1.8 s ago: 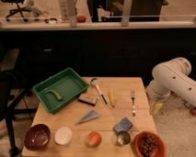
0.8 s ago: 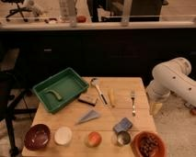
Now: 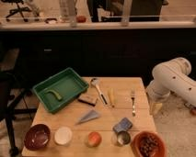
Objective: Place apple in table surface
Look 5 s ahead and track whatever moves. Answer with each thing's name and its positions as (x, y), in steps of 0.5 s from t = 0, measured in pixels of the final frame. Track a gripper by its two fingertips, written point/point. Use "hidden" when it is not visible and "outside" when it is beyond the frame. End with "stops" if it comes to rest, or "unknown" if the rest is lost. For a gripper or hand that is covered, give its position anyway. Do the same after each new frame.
robot's right gripper: (152, 114)/(146, 92) (153, 114)/(146, 92) (152, 117)/(144, 93) (149, 124)/(140, 97) (147, 128)/(137, 100) (147, 128)/(137, 100) (137, 128)/(128, 100) (116, 134)/(107, 105) (107, 148)/(97, 116) (99, 150)/(92, 118) (96, 144)/(90, 116)

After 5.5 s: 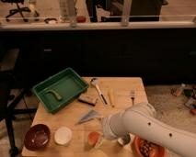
robot's right gripper: (96, 147)/(94, 117) (96, 147)/(94, 118) (90, 151)/(88, 122) (88, 152)/(87, 123) (87, 153)/(87, 124) (86, 152)/(86, 124) (88, 151)/(88, 124) (87, 151)/(88, 124) (89, 151)/(89, 124) (90, 151)/(91, 125) (91, 144)/(91, 131)

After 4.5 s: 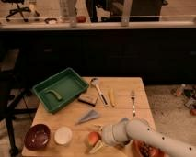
red apple: (95, 139) (95, 139) (95, 138) (93, 135) (92, 128) (93, 120) (97, 113) (99, 110) (99, 108) (100, 103) (103, 95)
robot's right gripper: (90, 151)/(91, 125) (91, 144)/(91, 131) (91, 138)/(91, 136) (89, 136)/(89, 134) (88, 128)/(88, 126) (90, 120)/(90, 118) (94, 112)/(94, 111) (96, 109)/(96, 108) (96, 109)/(96, 108) (98, 102)/(98, 100) (100, 95)/(100, 93)

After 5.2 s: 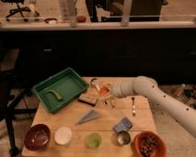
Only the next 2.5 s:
red apple: (104, 92) (108, 96) (112, 103) (112, 107) (112, 108) (112, 108)
robot's right gripper: (102, 91)/(102, 90) (106, 95)/(107, 94) (109, 102)/(109, 101) (109, 105)/(109, 104) (109, 108)/(109, 105) (108, 113)/(110, 100)

